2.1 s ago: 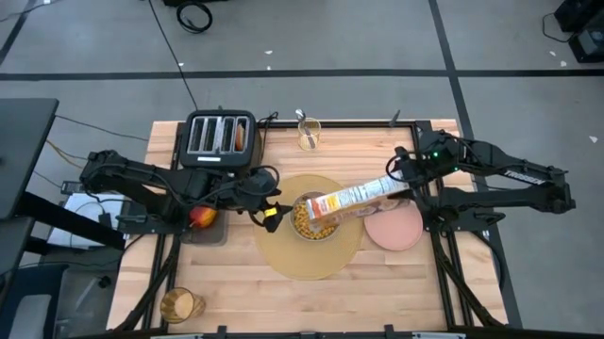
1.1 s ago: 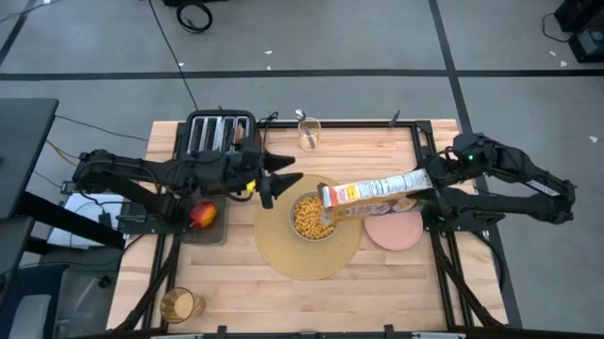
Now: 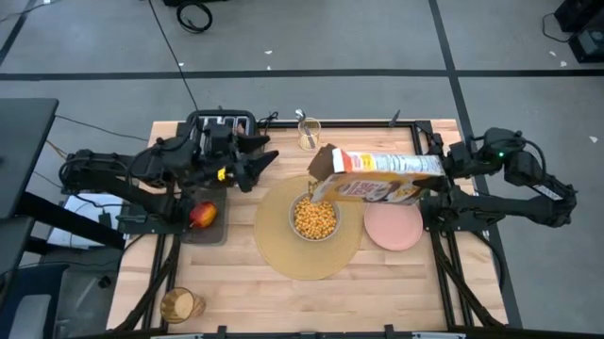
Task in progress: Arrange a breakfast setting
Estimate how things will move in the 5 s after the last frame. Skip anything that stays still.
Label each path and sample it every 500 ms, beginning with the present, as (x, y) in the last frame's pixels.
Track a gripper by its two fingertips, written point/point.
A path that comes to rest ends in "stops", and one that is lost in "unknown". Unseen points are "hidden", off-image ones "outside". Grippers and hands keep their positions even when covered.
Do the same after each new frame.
yellow cereal box: (375, 175) (389, 152) (444, 102) (412, 82) (369, 84) (340, 90) (337, 95) (349, 122) (354, 127) (351, 121) (379, 116)
robot's left gripper: (271, 138)/(278, 151) (269, 134)/(276, 147) (307, 129)/(313, 147) (336, 119)/(340, 146) (335, 108)/(342, 134) (334, 101)/(341, 123) (322, 102)/(326, 112) (331, 133)/(334, 142) (336, 138)/(339, 150) (281, 136)/(285, 157) (236, 139)/(241, 159)
robot's right gripper: (410, 183)/(405, 166) (430, 168)/(423, 150) (467, 142)/(455, 121) (435, 125)/(423, 106) (402, 126)/(393, 107) (379, 129)/(372, 111) (369, 138)/(364, 113) (359, 147)/(353, 120) (352, 148)/(348, 133) (352, 136)/(352, 129) (375, 121)/(380, 118)

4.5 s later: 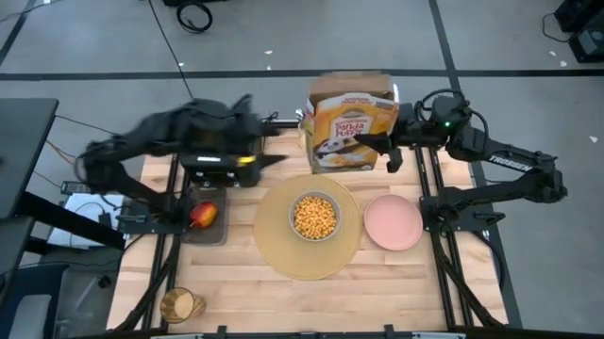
yellow cereal box: (351, 121) (379, 116) (399, 112) (396, 111) (396, 110) (398, 114) (395, 121) stops
robot's left gripper: (281, 136)/(285, 157) (236, 139)/(241, 159) (254, 145)/(260, 165) (269, 156)/(275, 176) (264, 161)/(269, 181) (260, 164)/(265, 183) (253, 167)/(259, 186) (253, 167)/(259, 186) (241, 151)/(254, 164) (233, 133)/(249, 133) (235, 128)/(243, 128)
robot's right gripper: (352, 136)/(352, 129) (375, 121)/(380, 118) (396, 123)/(402, 123) (390, 121)/(398, 120) (383, 135)/(400, 130) (397, 147)/(414, 140) (406, 151)/(423, 142) (402, 152)/(416, 144) (390, 127)/(394, 120) (370, 127)/(372, 117) (359, 133)/(361, 120)

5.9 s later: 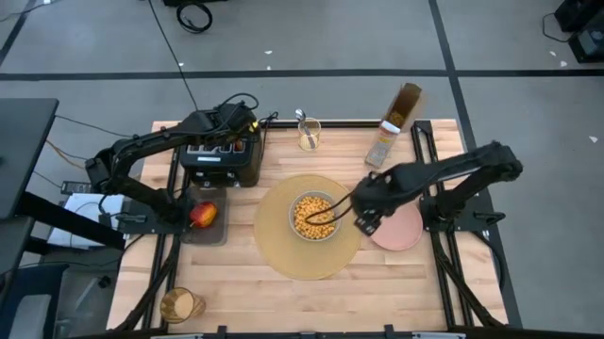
pink plate: (394, 222) (394, 222) (394, 218) (378, 218) (320, 229) (299, 246) (278, 262) (271, 263) stops
robot's right gripper: (368, 221)/(379, 209) (362, 236)/(370, 230) (370, 233)/(373, 231) (370, 235)/(370, 235) (335, 254)/(334, 254) (310, 273)/(310, 273) (304, 273)/(303, 272) (299, 268)/(295, 266) (327, 261)/(321, 254) (355, 229)/(353, 221) (339, 219)/(337, 211)

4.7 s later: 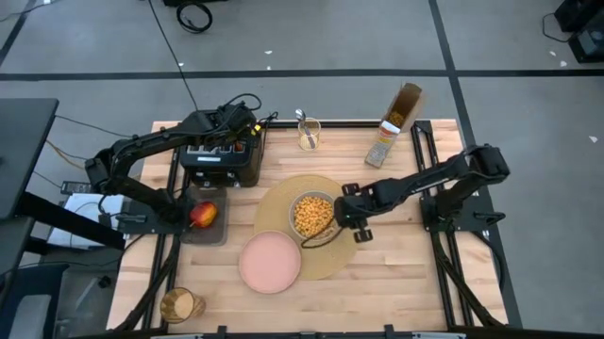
robot's left gripper: (236, 130)/(244, 132) (237, 131)/(245, 132) (237, 125)/(245, 126) (236, 130)/(244, 131) (237, 134)/(245, 134) (238, 134)/(241, 134) (237, 126)/(241, 126) (230, 123)/(234, 124) (248, 180)/(251, 183) (266, 247)/(267, 251) (266, 256)/(267, 259)

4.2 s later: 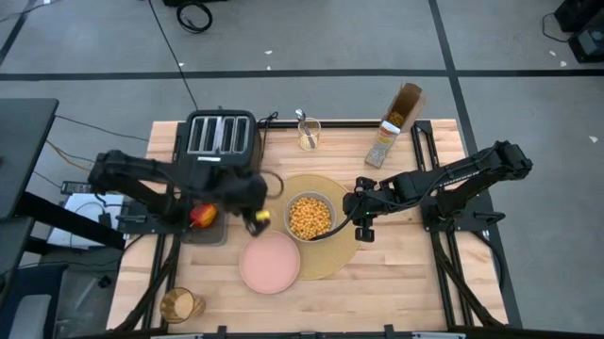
robot's left gripper: (260, 212)/(262, 214) (267, 257)/(268, 260) (267, 255)/(268, 258) (268, 248)/(269, 253) (267, 248)/(268, 254) (233, 229)/(239, 242) (194, 210)/(212, 221) (196, 203)/(213, 213) (198, 206)/(214, 217) (200, 212)/(214, 225) (202, 213)/(216, 228)

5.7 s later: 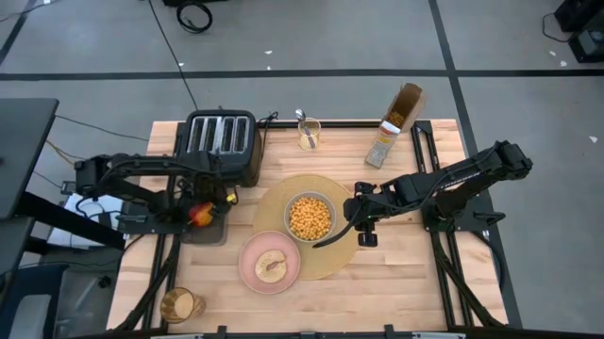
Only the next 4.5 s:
red-yellow fruit: (201, 214) (202, 220) (203, 227) (202, 230) (209, 231) (211, 228) (220, 225) (231, 222) (245, 212) (269, 175)
gray plastic tray: (205, 216) (205, 216) (205, 216) (205, 216) (211, 217) (217, 214) (215, 215) (211, 216) stops
robot's left gripper: (197, 202)/(212, 214) (199, 213)/(212, 227) (199, 219)/(213, 232) (197, 224)/(212, 236) (207, 224)/(221, 235) (214, 217)/(228, 227) (205, 216)/(219, 226) (241, 205)/(255, 214) (241, 208)/(255, 217) (280, 172)/(287, 174)
robot's right gripper: (349, 226)/(349, 217) (350, 226)/(350, 218) (351, 226)/(350, 217) (351, 226)/(351, 217) (351, 226)/(351, 217) (353, 225)/(353, 217) (354, 225)/(354, 217) (354, 225)/(354, 217) (354, 228)/(354, 219) (315, 210)/(316, 196)

